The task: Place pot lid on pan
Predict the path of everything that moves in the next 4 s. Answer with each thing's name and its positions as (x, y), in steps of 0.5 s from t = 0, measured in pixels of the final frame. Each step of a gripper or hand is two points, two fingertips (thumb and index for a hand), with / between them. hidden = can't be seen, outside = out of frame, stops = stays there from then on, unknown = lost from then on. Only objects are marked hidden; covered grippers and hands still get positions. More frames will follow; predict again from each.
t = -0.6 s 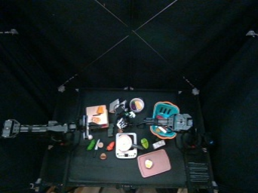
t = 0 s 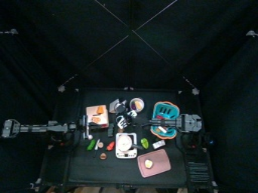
pot lid: (122, 122) (123, 131) (123, 140) (123, 145) stops
right robot hand: (127, 114)/(118, 120) (126, 122)/(118, 128) (124, 130)/(118, 137) (124, 135)/(118, 142) stops
robot's right gripper: (120, 122)/(124, 118) (118, 137)/(122, 132) (120, 144)/(123, 138) stops

